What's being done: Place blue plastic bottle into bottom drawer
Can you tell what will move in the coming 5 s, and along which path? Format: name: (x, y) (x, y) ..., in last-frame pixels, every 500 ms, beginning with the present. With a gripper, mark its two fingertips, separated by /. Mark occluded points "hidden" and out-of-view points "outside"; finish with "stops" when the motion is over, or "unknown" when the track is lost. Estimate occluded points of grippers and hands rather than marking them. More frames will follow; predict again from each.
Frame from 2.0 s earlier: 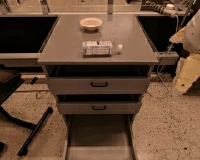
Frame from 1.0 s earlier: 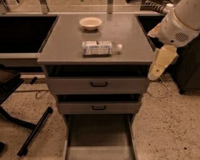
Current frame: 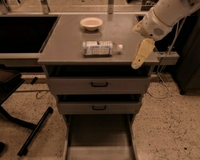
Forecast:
plastic bottle with blue and white label: (101, 48) (101, 48) (101, 48) (101, 48) (101, 48) (101, 48) (101, 48) (101, 48) (103, 48) (109, 46) (111, 52)
robot gripper with yellow fingers: (135, 67)/(133, 30) (121, 57)/(120, 22) (114, 54)/(115, 21) (112, 54)/(113, 23) (110, 55)/(111, 24) (106, 57)/(106, 30) (103, 58)/(102, 34) (102, 55)/(102, 41) (104, 54)/(104, 40) (110, 54)/(111, 39) (112, 62)/(113, 45)

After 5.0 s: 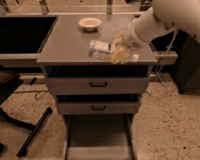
plastic bottle with blue and white label: (111, 52) (112, 60) (110, 72) (107, 87) (103, 102) (104, 105) (106, 115) (107, 122) (107, 126) (107, 129) (106, 133)
robot gripper with yellow fingers: (112, 62)/(113, 45) (113, 69)/(114, 52) (110, 81)/(112, 65) (106, 96)/(109, 81) (102, 111)/(106, 97) (103, 114)/(106, 100) (104, 123)/(108, 110) (105, 130)/(109, 118) (106, 133)/(110, 122) (105, 136)/(110, 125) (104, 140)/(109, 130)

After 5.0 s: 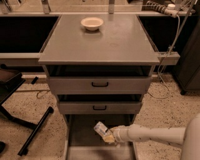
plastic bottle with blue and white label: (106, 133) (104, 140) (102, 142) (101, 140) (99, 138) (99, 138) (100, 139) (101, 140) (101, 140) (102, 139) (102, 139)
robot gripper with yellow fingers: (104, 140)/(109, 130) (102, 145)/(107, 137) (101, 147)/(105, 139) (99, 146)/(104, 137) (97, 143)/(102, 135) (97, 143)/(102, 135) (98, 144)/(103, 136) (99, 145)/(104, 137) (98, 145)/(104, 137) (99, 144)/(104, 136) (98, 146)/(105, 134)

